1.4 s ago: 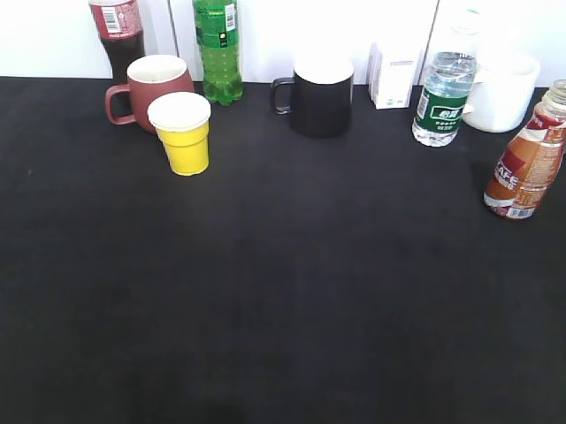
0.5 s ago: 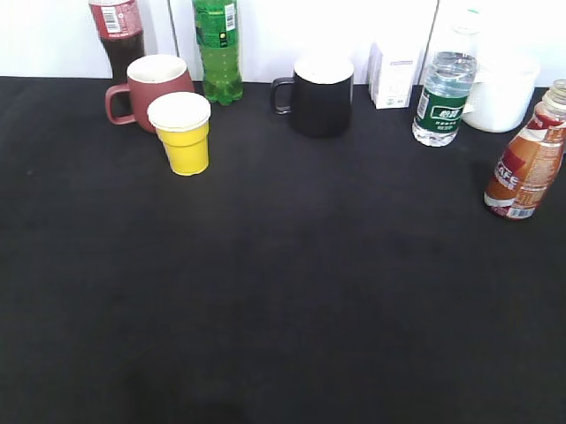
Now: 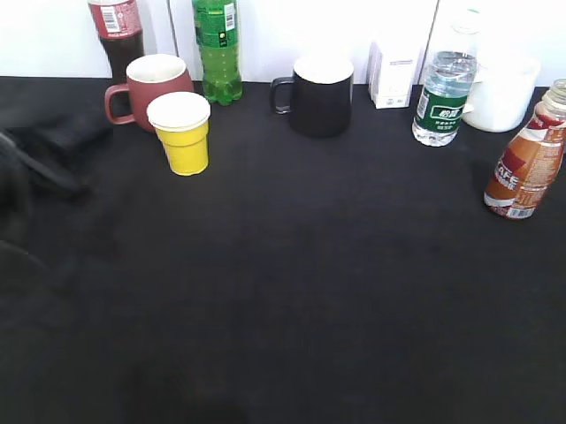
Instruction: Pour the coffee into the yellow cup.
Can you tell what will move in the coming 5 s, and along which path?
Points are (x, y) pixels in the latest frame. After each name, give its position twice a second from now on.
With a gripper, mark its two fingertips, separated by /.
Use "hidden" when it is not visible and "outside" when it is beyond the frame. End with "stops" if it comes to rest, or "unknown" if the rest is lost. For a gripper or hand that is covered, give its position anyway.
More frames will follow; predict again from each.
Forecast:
yellow paper cup: (181, 132) (191, 125) (201, 118) (228, 122) (277, 142) (326, 161) (355, 173) (355, 173) (355, 171) (396, 189) (437, 199)
brown coffee bottle: (530, 154) (530, 154) (530, 154) (530, 154) (530, 154) (530, 154) (530, 154) (532, 150) (537, 126) (557, 87) (555, 83)
robot's left gripper: (74, 122)/(109, 130) (160, 155)/(198, 163) (192, 145)/(217, 153) (317, 143)/(334, 164) (361, 194)/(377, 221) (360, 194)/(377, 221) (360, 193)/(377, 220) (360, 193)/(377, 220) (360, 193)/(377, 220) (401, 210)/(419, 241) (438, 219)/(457, 256)
robot's right gripper: outside outside outside outside outside outside (527, 207)/outside (489, 179)/(540, 178) (492, 167)/(537, 165) (517, 116)/outside (530, 113)/outside

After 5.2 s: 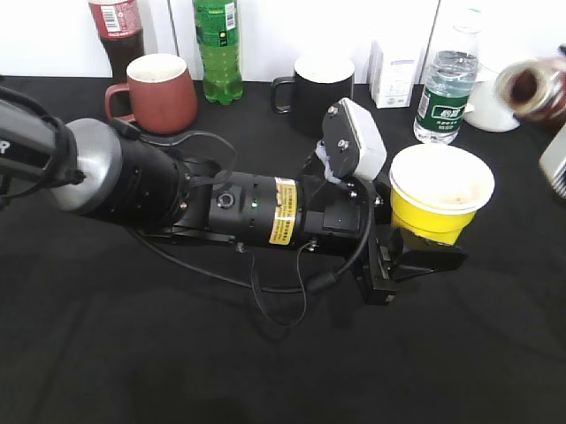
yellow paper cup: (437, 200) (439, 207) (441, 213) (441, 216) (442, 219) (443, 221) (445, 223) (345, 182) (227, 132) (180, 124) (159, 128)
brown coffee bottle: (550, 95) (541, 103) (536, 107) (536, 104) (535, 104) (534, 105) (533, 107) (536, 95) (540, 80) stops
robot's left gripper: (439, 219)/(457, 256) (440, 228)/(457, 267) (441, 235)/(457, 276) (442, 236)/(457, 277) (445, 237)/(459, 278) (447, 243)/(460, 286) (447, 244)/(460, 286) (401, 206)/(414, 241) (245, 144)/(259, 162) (184, 113)/(206, 126) (173, 148)/(195, 158)
robot's right gripper: (525, 112)/(563, 57) (530, 112)/(556, 55) (531, 104)/(557, 46) (531, 102)/(557, 43) (532, 101)/(557, 43) (533, 101)/(555, 44) (533, 101)/(554, 43) (490, 110)/(540, 71) stops

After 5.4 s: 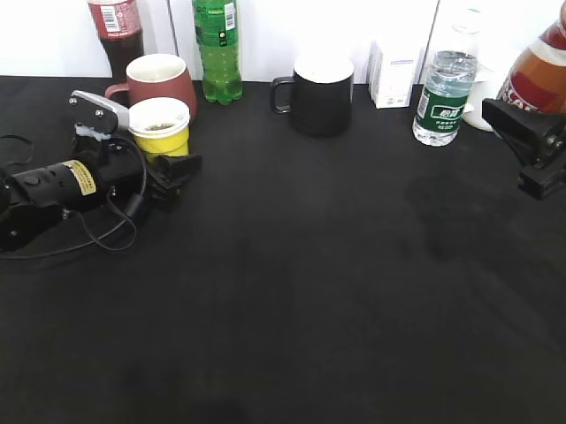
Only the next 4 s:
brown coffee bottle: (540, 78) (553, 73) (533, 127) (514, 144) (505, 148) stops
robot's left gripper: (170, 151)/(196, 162) (143, 167)/(177, 180) (136, 108)/(172, 128) (142, 106)/(177, 127) (83, 186)/(127, 188) outside outside stops
robot's right gripper: (490, 106)/(540, 74) (515, 82)/outside (484, 153)/(527, 149) (471, 189)/(521, 185) (557, 197)/outside (464, 96)/outside outside stops

